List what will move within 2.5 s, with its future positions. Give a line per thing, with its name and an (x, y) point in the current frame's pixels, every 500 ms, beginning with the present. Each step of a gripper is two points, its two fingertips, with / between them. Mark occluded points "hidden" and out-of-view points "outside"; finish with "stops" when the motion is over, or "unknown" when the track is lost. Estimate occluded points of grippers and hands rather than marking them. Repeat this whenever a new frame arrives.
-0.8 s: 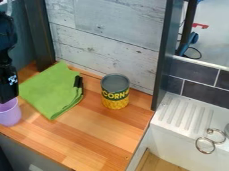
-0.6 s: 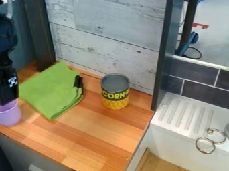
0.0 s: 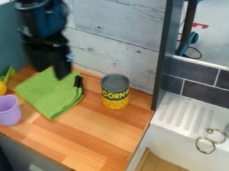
yellow and green corn can: (115, 91) (115, 91) (115, 91) (115, 91) (113, 92) (87, 121)
black robot gripper: (39, 71)/(60, 80) (84, 57)/(105, 64) (101, 65)/(121, 71) (104, 77)/(124, 84) (103, 82)/(122, 89) (73, 111)/(92, 118)

